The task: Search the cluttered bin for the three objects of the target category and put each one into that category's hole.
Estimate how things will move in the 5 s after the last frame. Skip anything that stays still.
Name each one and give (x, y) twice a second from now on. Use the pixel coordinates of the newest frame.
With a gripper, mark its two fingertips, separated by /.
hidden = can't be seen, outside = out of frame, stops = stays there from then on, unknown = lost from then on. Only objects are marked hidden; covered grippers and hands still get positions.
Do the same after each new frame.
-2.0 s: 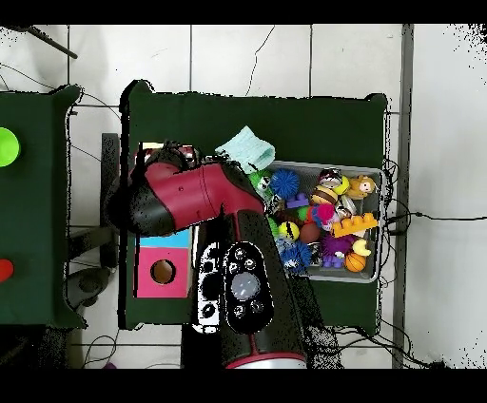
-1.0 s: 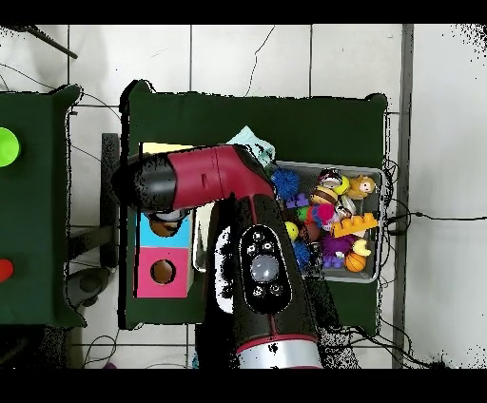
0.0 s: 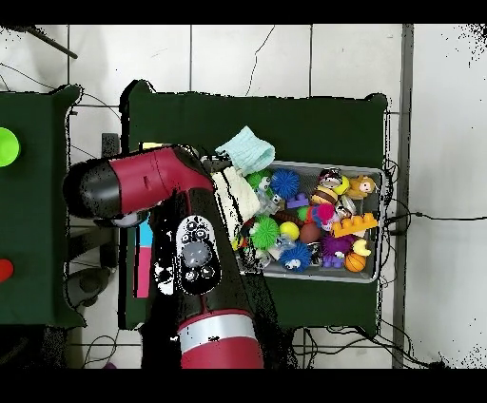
gripper: (154, 197)/(154, 197) (155, 198)/(155, 198) (164, 190)/(164, 190) (163, 186)/(163, 186) (159, 183)/(159, 183) (157, 180)/(157, 180) (158, 178)/(158, 178) (158, 171)/(158, 171) (158, 169)/(158, 169) (160, 165)/(160, 165) (160, 164)/(160, 164)

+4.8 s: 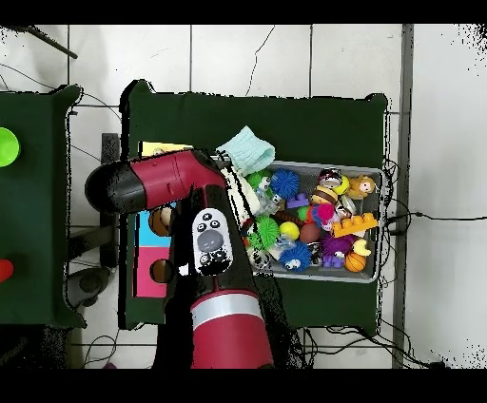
gripper: (160, 164)/(160, 164) (160, 164)/(160, 164) (161, 168)/(161, 168) (164, 179)/(164, 179) (165, 193)/(165, 193) (165, 197)/(165, 197) (164, 201)/(164, 201) (163, 190)/(163, 190) (172, 176)/(172, 176) (184, 169)/(184, 169) (184, 160)/(184, 160)

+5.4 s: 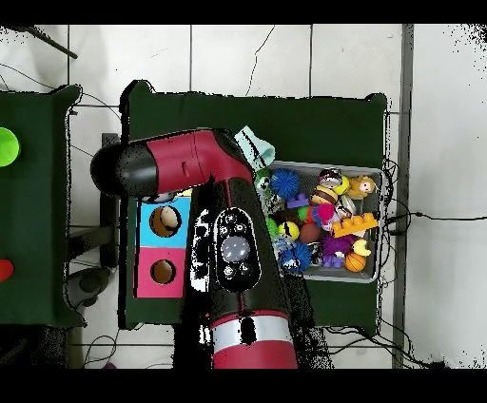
gripper: (181, 165)/(181, 165) (182, 174)/(182, 174) (180, 175)/(180, 175) (172, 178)/(172, 178) (172, 181)/(172, 181) (172, 178)/(172, 178) (171, 178)/(171, 178) (168, 176)/(168, 176) (163, 174)/(163, 174) (161, 172)/(161, 172) (166, 172)/(166, 172)

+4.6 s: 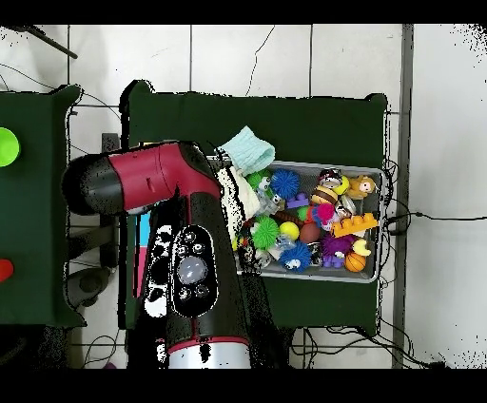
gripper: (161, 172)/(161, 172) (169, 171)/(169, 171) (170, 168)/(170, 168) (170, 165)/(170, 165) (170, 166)/(170, 166) (170, 167)/(170, 167) (170, 168)/(170, 168) (167, 168)/(167, 168) (166, 168)/(166, 168) (169, 165)/(169, 165) (169, 160)/(169, 160)

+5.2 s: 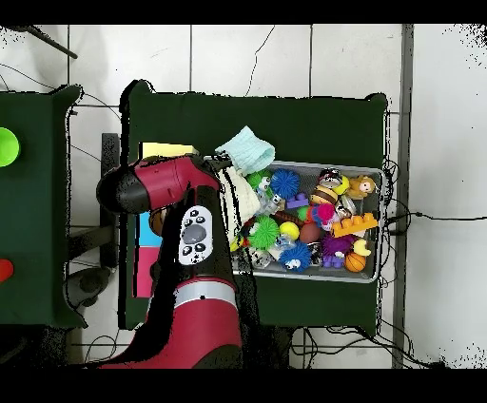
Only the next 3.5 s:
gripper: (169, 159)/(169, 159) (171, 158)/(171, 158) (176, 174)/(176, 174) (170, 188)/(170, 188) (165, 193)/(165, 193) (173, 178)/(173, 178) (207, 133)/(207, 133) (227, 132)/(227, 132)

